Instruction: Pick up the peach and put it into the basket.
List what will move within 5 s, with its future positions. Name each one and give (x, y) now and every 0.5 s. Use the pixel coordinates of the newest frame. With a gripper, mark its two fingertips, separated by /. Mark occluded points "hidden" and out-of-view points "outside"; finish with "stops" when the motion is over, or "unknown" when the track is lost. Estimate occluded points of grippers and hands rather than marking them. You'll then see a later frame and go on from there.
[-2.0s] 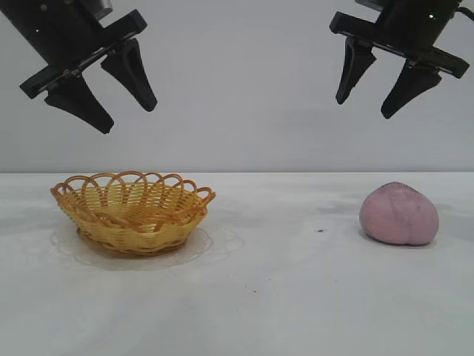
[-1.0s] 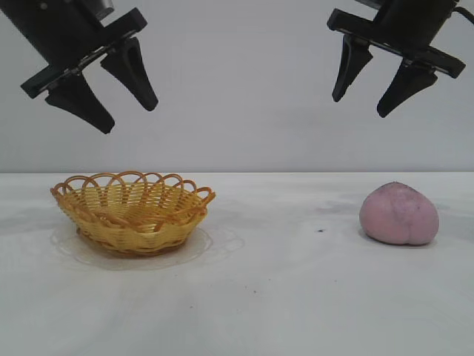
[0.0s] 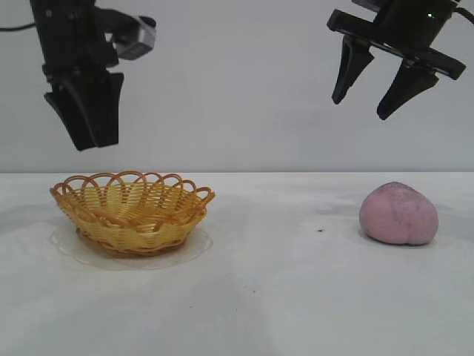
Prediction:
yellow wicker basket: (133, 213) (153, 185) (174, 157) (195, 129) (236, 101) (210, 116) (225, 172) (226, 204) (230, 216) stops
left gripper: (87, 149)/(108, 145) (98, 141)/(116, 134) (109, 132)/(125, 124) (120, 123)/(133, 114) (154, 97)/(169, 85) (123, 120)/(138, 107) (137, 180)/(151, 169) (134, 197)/(163, 180) (125, 179)/(188, 145) (29, 115)/(77, 121) (11, 95)/(20, 96)

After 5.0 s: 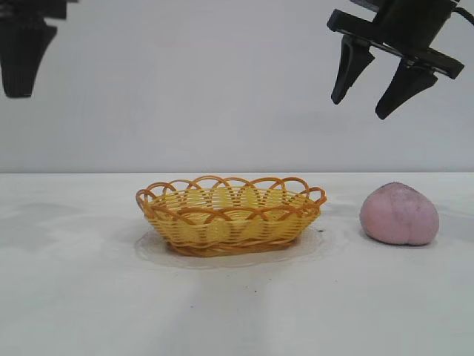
pink peach: (399, 214) (399, 214) (399, 214) (399, 214) (399, 214) (399, 214) (399, 214) (393, 199) (378, 158) (362, 117) (276, 124)
right gripper: (335, 103)/(381, 119) (335, 104)/(381, 119) (335, 105)/(381, 119) (336, 105)/(382, 121) (342, 79)/(387, 95) (360, 67)/(402, 84) (385, 86)/(423, 98) (396, 102)/(429, 109) (383, 100)/(407, 101) (369, 98)/(386, 93) (282, 111)/(297, 105)

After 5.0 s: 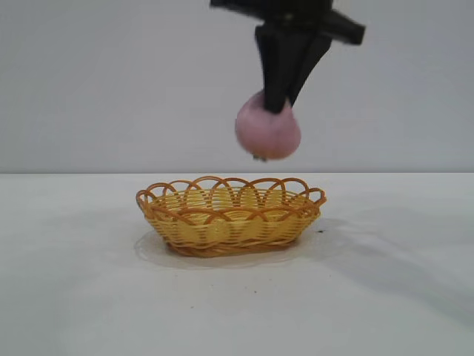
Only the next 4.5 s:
pink peach: (268, 125) (239, 186) (234, 205) stops
right gripper: (273, 112)/(289, 107) (241, 173)/(260, 170) (233, 169)/(272, 168) (330, 137)/(365, 138) outside outside outside outside outside outside

